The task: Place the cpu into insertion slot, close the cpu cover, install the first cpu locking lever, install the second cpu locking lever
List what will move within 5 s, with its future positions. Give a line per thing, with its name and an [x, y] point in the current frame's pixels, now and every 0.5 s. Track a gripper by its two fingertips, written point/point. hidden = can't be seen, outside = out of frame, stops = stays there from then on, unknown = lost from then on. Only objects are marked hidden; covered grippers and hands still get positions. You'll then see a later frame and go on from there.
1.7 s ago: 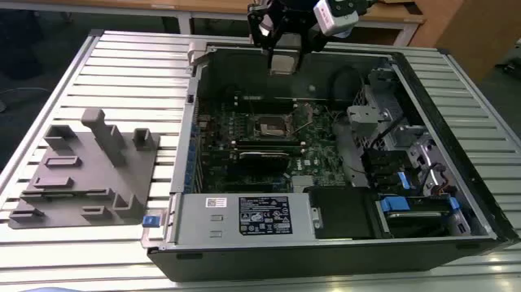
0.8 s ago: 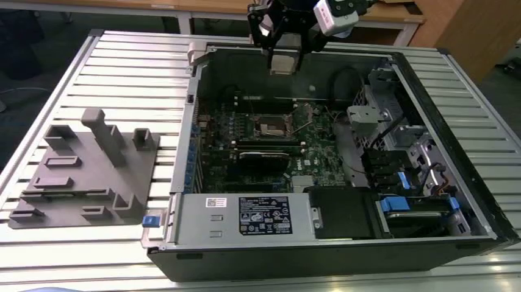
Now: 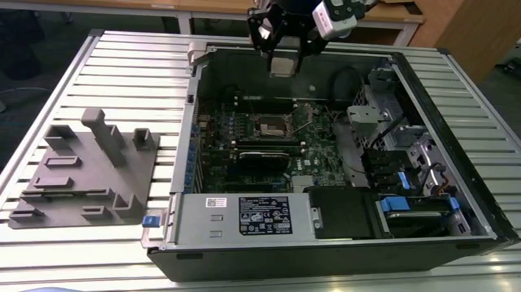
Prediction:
silver square cpu: [282, 67] [282, 69] [282, 71] [281, 74] [281, 77] [280, 79] [280, 82] stops
gripper: [295, 69]/[271, 67] [295, 71]/[270, 69] [294, 74]/[270, 72] [294, 75]/[270, 74] [294, 78]/[270, 77] [293, 81]/[269, 80] [292, 85]/[269, 83] stops

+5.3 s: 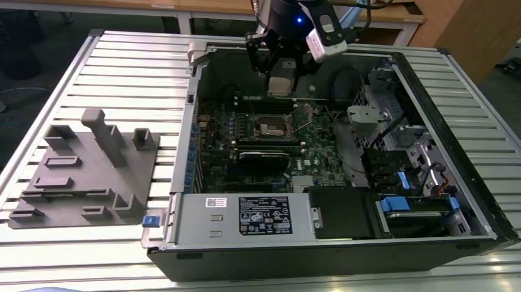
silver square cpu: [279, 86] [279, 86] [279, 86] [279, 88] [278, 90] [278, 90] [278, 91] [278, 92] [277, 95] [277, 99] [277, 101]
gripper: [292, 88]/[268, 87] [292, 88]/[268, 87] [292, 88]/[268, 87] [291, 90]/[268, 89] [291, 92]/[268, 91] [291, 92]/[268, 91] [290, 92]/[267, 91] [290, 94]/[267, 93] [289, 97]/[267, 96] [289, 100]/[266, 99] [289, 103]/[267, 102]

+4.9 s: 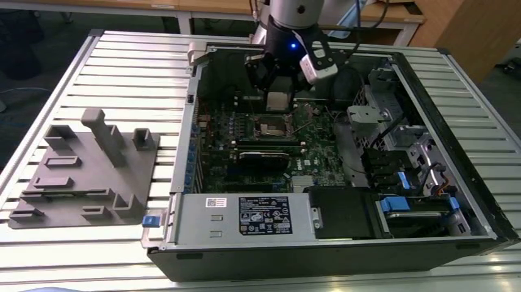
silver square cpu: [277, 101] [276, 104] [276, 106] [276, 106] [276, 108] [275, 110] stops
gripper: [289, 102]/[267, 101] [288, 105]/[266, 105] [287, 108]/[266, 107] [287, 108]/[266, 107] [287, 109]/[265, 109] [286, 111]/[265, 111] stops

